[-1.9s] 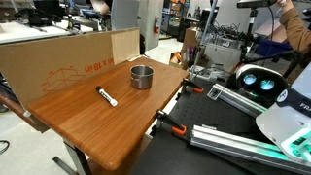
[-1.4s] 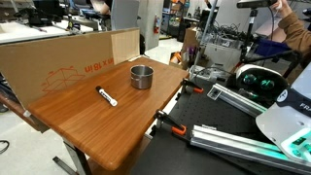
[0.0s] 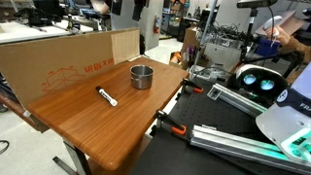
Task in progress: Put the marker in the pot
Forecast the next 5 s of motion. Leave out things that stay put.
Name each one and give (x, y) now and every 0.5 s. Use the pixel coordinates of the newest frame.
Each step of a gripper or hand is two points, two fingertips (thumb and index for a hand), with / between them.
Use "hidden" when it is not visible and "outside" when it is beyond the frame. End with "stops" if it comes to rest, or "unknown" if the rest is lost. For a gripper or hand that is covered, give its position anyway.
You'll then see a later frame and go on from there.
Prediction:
black and white marker: (106, 96) (106, 96) (106, 96) (106, 96) (106, 96) (106, 96) (104, 95) (104, 84) (104, 74) (115, 63) (139, 47)
human hand: (274, 28)/(266, 31) (272, 39)/(264, 43) (277, 48)/(270, 52) (281, 52)/(273, 59) (282, 58)/(274, 61) (282, 58)/(273, 61) (284, 54)/(275, 57) (290, 40)/(281, 44) (296, 27)/(288, 30) (302, 19)/(294, 23) (304, 20)/(297, 23)
gripper: (136, 20)/(118, 15) (123, 43)/(104, 43) (116, 65)/(94, 70) (112, 81)/(88, 87) (111, 91)/(87, 100) (107, 93)/(94, 99) (103, 94)/(98, 96) (97, 91)/(92, 93) (92, 75)/(87, 76) (110, 54)/(105, 55) (136, 42)/(133, 41)

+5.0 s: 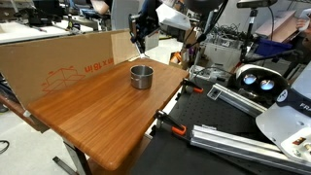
black and white marker: (139, 47) (142, 56) (136, 68) (136, 66) (137, 64) (138, 59) (139, 55) (139, 54) stops
human hand: (304, 20)/(297, 23) (303, 24)/(296, 27) (301, 26)/(293, 30) (301, 24)/(294, 28) (301, 23)/(294, 26) (297, 25)/(289, 30) (293, 30)/(284, 35) (290, 33)/(281, 38) (290, 32)/(281, 37) (289, 31)/(280, 37) (286, 35)/(277, 40)
gripper: (136, 42)/(133, 41) (139, 51)/(135, 51) (132, 60)/(128, 61) (130, 59)/(126, 59) (133, 56)/(129, 56) (135, 50)/(131, 50) (136, 48)/(132, 47) (136, 48)/(132, 48) (137, 51)/(133, 51) (138, 49)/(134, 49) (140, 46)/(137, 46)

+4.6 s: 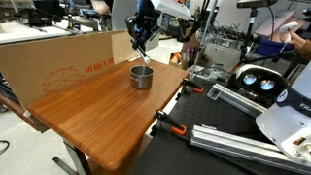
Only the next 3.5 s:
black and white marker: (142, 53) (141, 54) (140, 55) (136, 62) (135, 66) (137, 70) stops
human hand: (289, 31)/(280, 36) (285, 36)/(276, 41) (281, 41)/(273, 45) (287, 41)/(279, 46) (290, 41)/(282, 46) (289, 40)/(281, 44) (291, 31)/(283, 36) (293, 24)/(285, 29)
gripper: (139, 48)/(135, 48) (140, 46)/(137, 46) (137, 51)/(134, 51) (134, 58)/(130, 58) (131, 61)/(128, 61) (133, 63)/(125, 65) (136, 62)/(118, 65) (136, 53)/(117, 54)

